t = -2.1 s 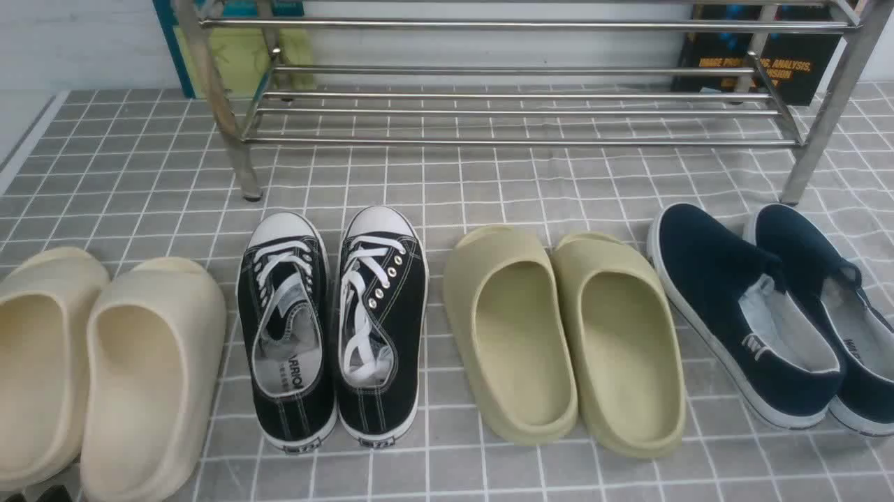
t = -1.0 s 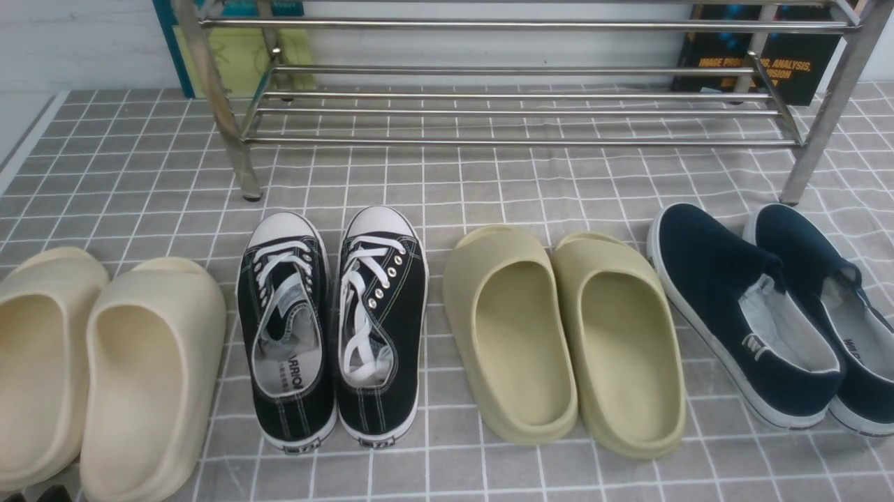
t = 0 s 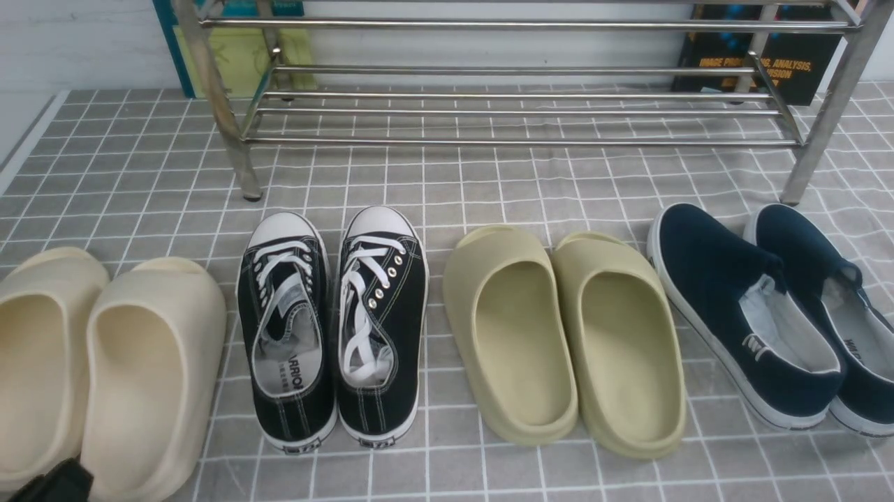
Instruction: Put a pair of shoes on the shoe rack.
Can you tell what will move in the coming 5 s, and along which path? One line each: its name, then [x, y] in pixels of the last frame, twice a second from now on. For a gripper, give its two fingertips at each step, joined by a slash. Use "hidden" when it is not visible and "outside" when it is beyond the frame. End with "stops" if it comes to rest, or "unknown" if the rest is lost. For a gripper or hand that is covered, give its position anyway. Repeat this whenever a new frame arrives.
black lace-up sneaker: [288, 332] [288, 332] [288, 332] [288, 332] [288, 332] [288, 332] [295, 279] [302, 225] [318, 178] [332, 139] [338, 110]
robot's left gripper: [41, 488]/[69, 473] [91, 468]/[81, 442] [27, 436]/[35, 427] outside [183, 346]/[197, 343] [251, 386]/[292, 377] [274, 379]/[274, 379] [266, 278]/[266, 278] [279, 211]/[279, 211] [303, 142]/[303, 142] [312, 114]/[323, 111]

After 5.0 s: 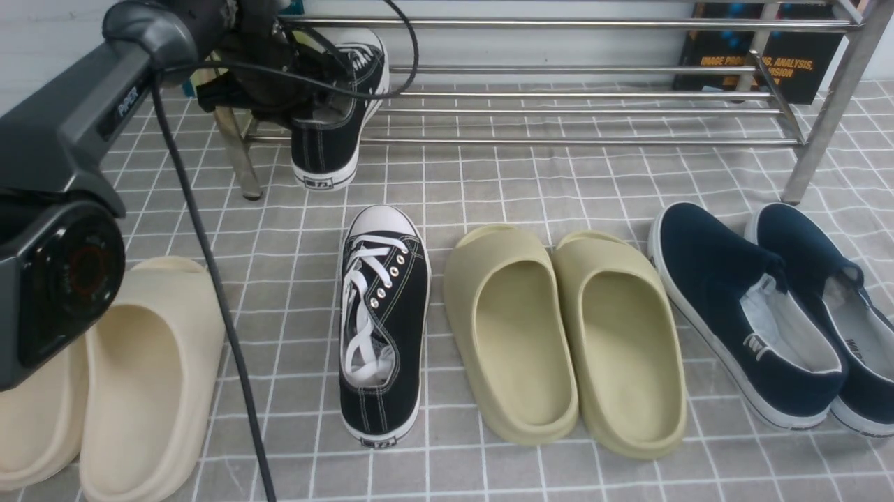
robot's left gripper: [312, 114]/[323, 111] [246, 66]/[272, 63] [293, 199]/[316, 195] [319, 161]/[340, 154] [258, 108]/[285, 102] [314, 314]/[345, 313] [353, 366]/[382, 363] [357, 384]/[385, 383] [353, 351]/[359, 351] [360, 363]/[360, 363] [328, 334]/[377, 332]

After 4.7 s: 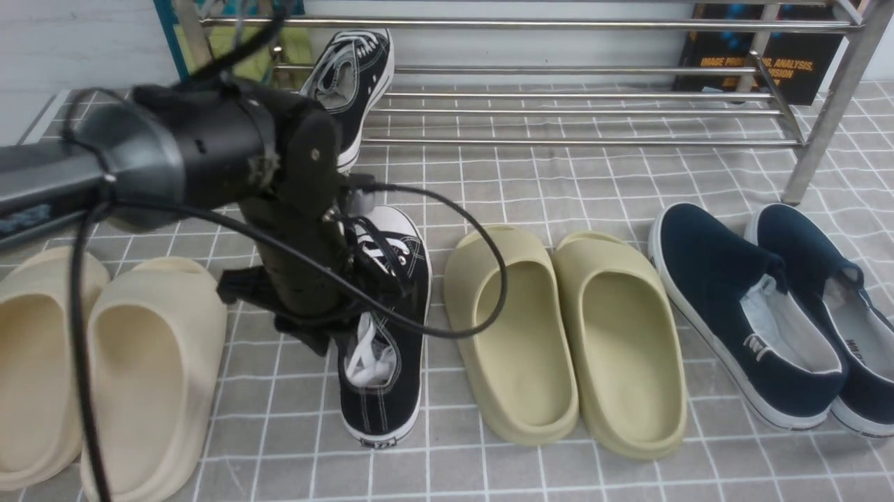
black lace-up sneaker: [383, 326] [382, 326] [384, 308] [388, 233] [416, 147] [427, 117] [427, 111] stops
robot's left gripper: [348, 348]/[365, 348] [331, 369]/[379, 369] [359, 363]/[359, 363] [361, 262]/[361, 262] [407, 171]/[407, 171] [416, 134]/[419, 133] [389, 108]/[412, 102] [421, 202]/[422, 201] [433, 167]/[433, 167] outside outside

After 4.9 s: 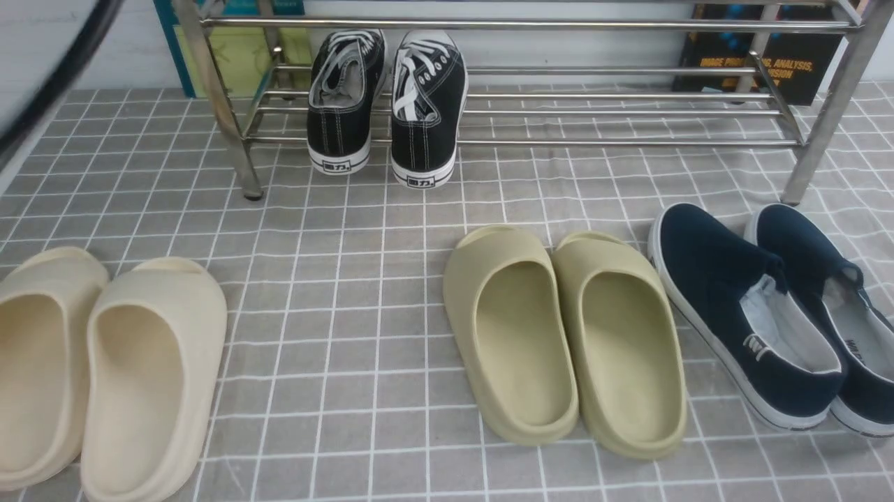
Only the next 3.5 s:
robot's left gripper: outside outside outside outside [19, 478]/[19, 478] outside stops

